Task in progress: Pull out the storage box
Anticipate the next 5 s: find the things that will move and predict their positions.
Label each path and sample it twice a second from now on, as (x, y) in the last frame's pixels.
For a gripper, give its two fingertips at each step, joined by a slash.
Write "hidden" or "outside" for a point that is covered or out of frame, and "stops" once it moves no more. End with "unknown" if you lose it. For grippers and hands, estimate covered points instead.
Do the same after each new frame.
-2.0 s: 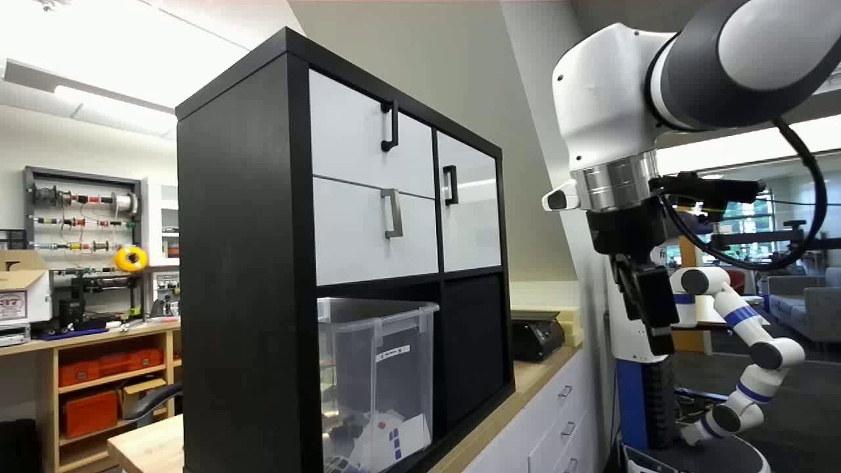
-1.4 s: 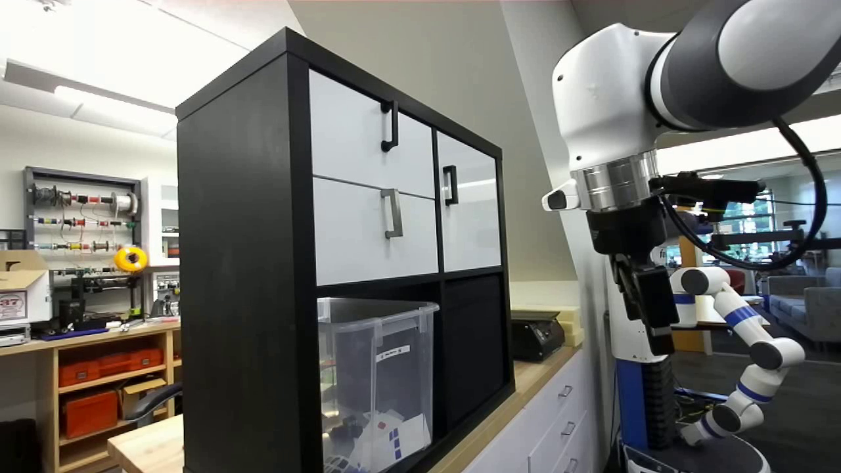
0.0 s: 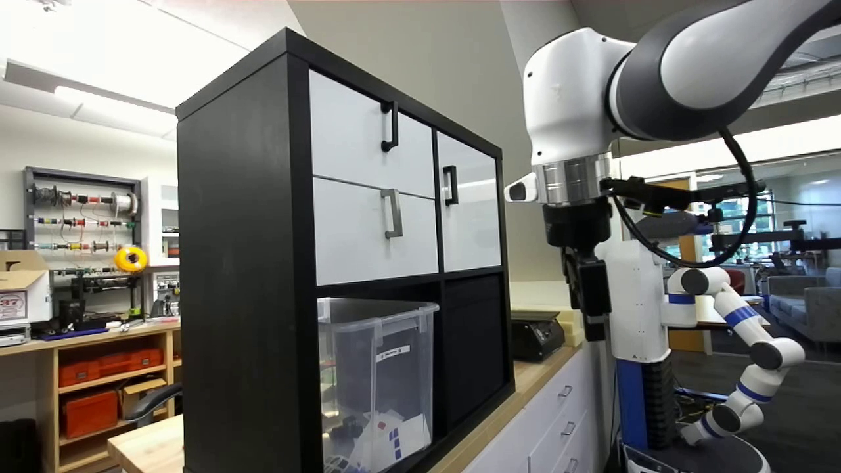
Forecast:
gripper: (579, 309)/(594, 338) (510, 291)/(529, 317) (485, 282)/(513, 308) (484, 282)/(513, 308) (483, 282)/(510, 309) (468, 280)/(492, 311) (443, 291)/(465, 326) (434, 281)/(453, 316) (429, 300)/(448, 337) (411, 304)/(427, 342) (397, 306)/(411, 345)

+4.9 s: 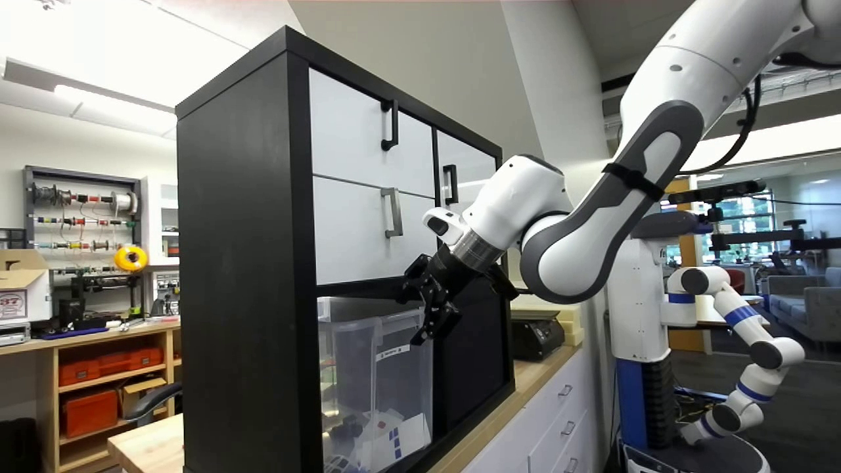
clear plastic storage box: (352, 386) (352, 386) (352, 386) (353, 386) (357, 388) (369, 392) (385, 396) (398, 399) (409, 402) stops
gripper: (401, 305)/(415, 343) (392, 311)/(404, 349) (394, 314)/(403, 343) (392, 319)/(396, 332) (394, 321)/(398, 332) (412, 323)/(416, 333) (435, 331)/(440, 339) (457, 326)/(463, 334) (468, 327)/(474, 335) (473, 310)/(487, 328) (473, 298)/(506, 337)

